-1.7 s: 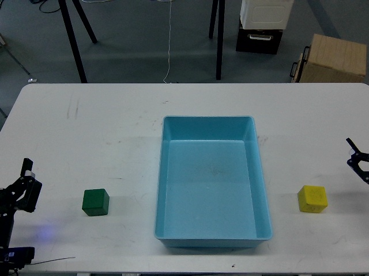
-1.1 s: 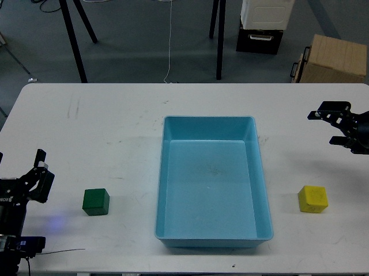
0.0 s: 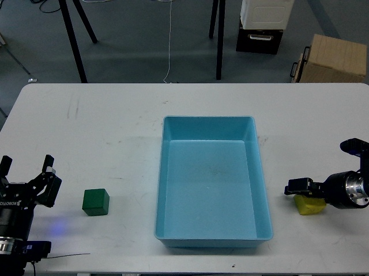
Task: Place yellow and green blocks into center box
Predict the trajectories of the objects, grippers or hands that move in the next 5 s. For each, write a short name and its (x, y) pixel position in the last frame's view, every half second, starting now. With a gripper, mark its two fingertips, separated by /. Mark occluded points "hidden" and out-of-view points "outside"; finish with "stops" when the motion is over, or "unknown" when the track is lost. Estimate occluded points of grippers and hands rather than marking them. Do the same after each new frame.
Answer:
yellow block: (310, 201) (301, 173) (288, 135) (223, 162) (197, 188) stops
robot's left gripper: (12, 156)/(51, 157) (17, 156)/(56, 157) (26, 156)/(64, 158) (28, 156)/(66, 158) (28, 157)/(66, 159) (34, 155)/(72, 157) (36, 152)/(73, 155) (33, 150)/(71, 153) outside/(37, 133) outside/(22, 106) (50, 65)/(62, 107)
robot's right gripper: (287, 190)/(314, 199) (301, 197)/(302, 197) (263, 126)/(263, 126) (201, 161)/(226, 165) (205, 134)/(231, 144) (273, 16)/(266, 57) outside/(353, 40) (368, 125)/(333, 135) outside/(345, 141) outside/(348, 136) outside/(343, 135)

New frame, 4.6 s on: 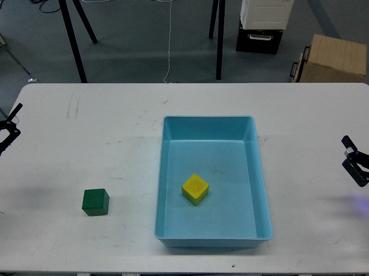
green block: (96, 202) (96, 202) (96, 202) (96, 202) (96, 202) (96, 202) (96, 202) (110, 137) (173, 156) (205, 169) (238, 209)
robot's left gripper: outside/(23, 107) (76, 67)/(77, 107) (128, 120)/(94, 127) (98, 186)/(63, 182) (106, 192)/(72, 191) (105, 198)/(72, 198) (96, 206)/(94, 206) (99, 155)/(99, 155) (192, 158)/(192, 157) (213, 176)/(190, 163) (232, 155)/(199, 139)
robot's right gripper: outside/(347, 136) outside/(343, 136) outside/(343, 137) outside/(347, 137) outside/(348, 137) outside/(348, 139) outside/(348, 141) outside/(352, 144) outside/(355, 142) stops

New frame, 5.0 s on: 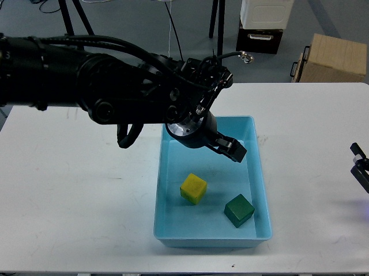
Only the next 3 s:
robot's left gripper: (234, 154)/(200, 138) outside/(205, 11) outside (21, 77)/(67, 96) (48, 140)/(88, 151) (42, 167)/(81, 173) unknown
robot's right gripper: outside/(356, 144) outside/(355, 141) outside/(366, 136) outside/(352, 143) outside/(347, 159) outside/(336, 168) unknown

